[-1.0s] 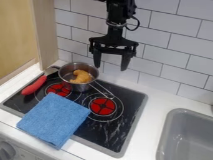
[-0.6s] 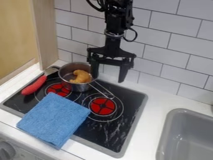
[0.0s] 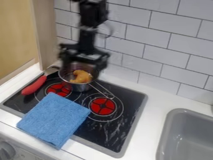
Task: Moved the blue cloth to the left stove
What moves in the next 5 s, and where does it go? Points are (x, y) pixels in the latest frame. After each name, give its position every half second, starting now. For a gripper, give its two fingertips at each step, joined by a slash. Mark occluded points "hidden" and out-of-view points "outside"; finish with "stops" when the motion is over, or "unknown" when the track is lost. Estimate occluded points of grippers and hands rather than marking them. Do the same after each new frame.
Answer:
blue cloth: (54, 120) (54, 120) (54, 120) (63, 119) (79, 118) (95, 116) (111, 116) (127, 115) (132, 114) (133, 113) (132, 112)
black robot gripper: (65, 74)/(93, 80) (37, 95)/(64, 101) (23, 108)/(48, 115) (36, 109)/(62, 117) (55, 112)/(81, 117) (73, 113)/(100, 118) (90, 113)/(117, 117) (106, 112)/(133, 115) (112, 111)/(138, 114) (113, 107)/(140, 110) (114, 93)/(143, 95)

